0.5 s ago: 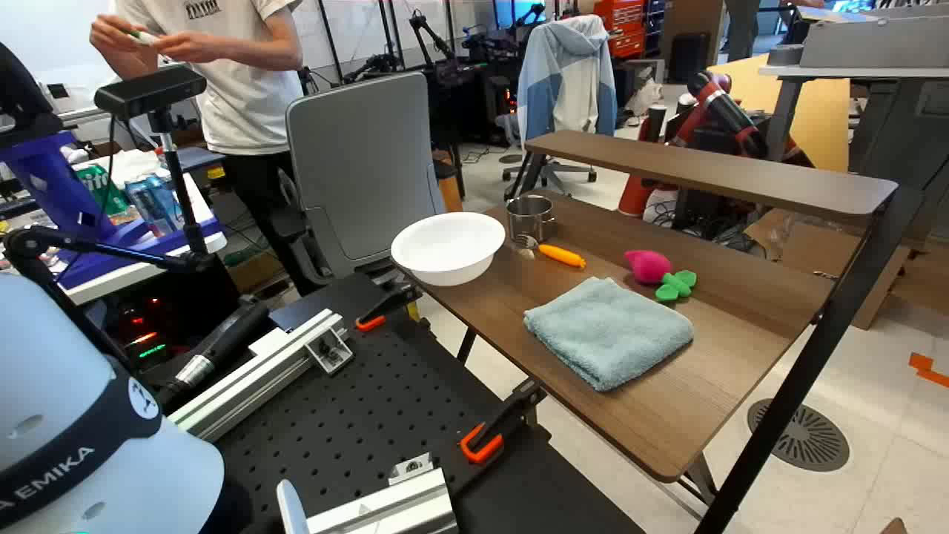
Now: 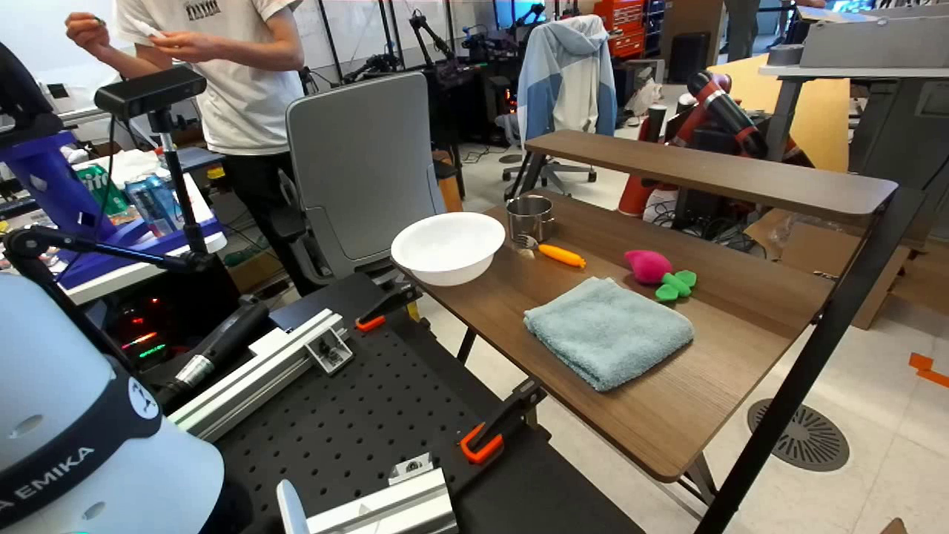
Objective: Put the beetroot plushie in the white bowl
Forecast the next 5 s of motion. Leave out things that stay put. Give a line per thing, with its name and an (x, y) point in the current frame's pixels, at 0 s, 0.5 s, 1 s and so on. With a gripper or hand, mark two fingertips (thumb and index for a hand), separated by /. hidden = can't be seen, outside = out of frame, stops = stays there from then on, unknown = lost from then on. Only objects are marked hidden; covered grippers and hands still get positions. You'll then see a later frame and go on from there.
pink beetroot plushie with green leaves: (657, 273) (657, 273) (657, 273) (657, 273) (657, 273) (657, 273) (657, 273) (655, 272) (653, 268) (650, 262) (632, 232)
human hand on the left: (101, 27)/(96, 18) (116, 31)/(111, 23) (130, 35)/(125, 27) (142, 38)/(136, 31) (143, 38)/(137, 30) (144, 37)/(138, 30) (143, 37)/(137, 30) (131, 54)/(119, 48) (130, 83)/(115, 78) (136, 113)/(122, 110) outside
human hand on the right: (157, 37)/(148, 39) (158, 35)/(150, 38) (159, 34)/(151, 37) (160, 33)/(153, 37) (160, 32)/(153, 36) (160, 31)/(154, 36) (157, 30)/(151, 35) (155, 35)/(149, 40) (152, 62)/(143, 69) (148, 100)/(136, 108) (143, 119)/(129, 129)
gripper: outside outside outside (623, 134)/(577, 113) (648, 189)/(609, 162) (652, 237)/(619, 207) (656, 258)/(627, 227) (656, 274)/(635, 248) (644, 273)/(638, 264) (644, 266)/(642, 264) (627, 240)/(625, 238)

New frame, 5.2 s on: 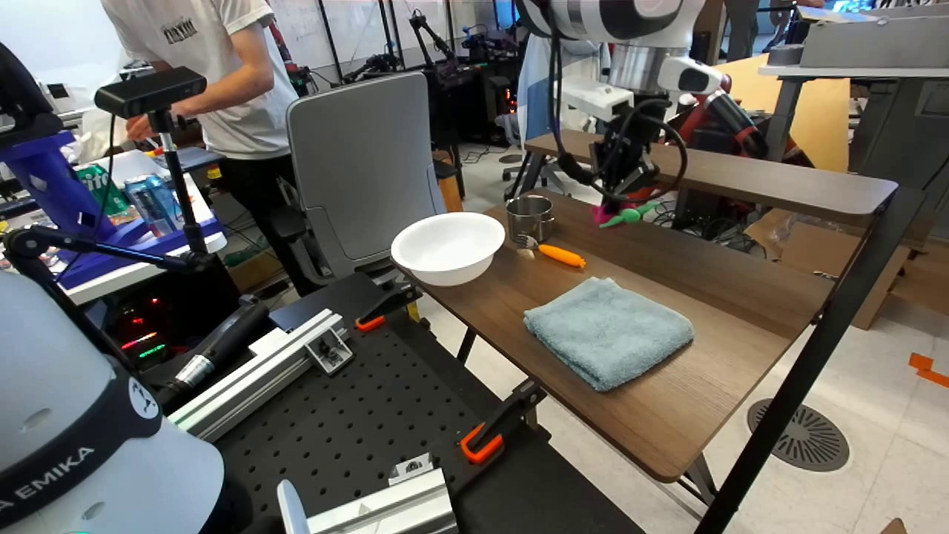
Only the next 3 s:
pink beetroot plushie with green leaves: (618, 211) (552, 207) (498, 209) (481, 227) (473, 240) (474, 245) (474, 250)
human hand on the left: outside outside outside (103, 57)/(93, 45) (111, 59)/(105, 44) (120, 65)/(113, 51) (130, 70)/(121, 59)
human hand on the right: (139, 120)/(128, 132) (129, 82)/(118, 90) (124, 49)/(113, 54) (132, 39)/(120, 41) (140, 41)/(128, 44) stops
gripper: (611, 214)/(609, 212) (536, 190)/(534, 189) (492, 207)/(489, 206) (476, 226)/(474, 226) (468, 242)/(466, 241) (470, 252)/(459, 249) (480, 230)/(449, 225)

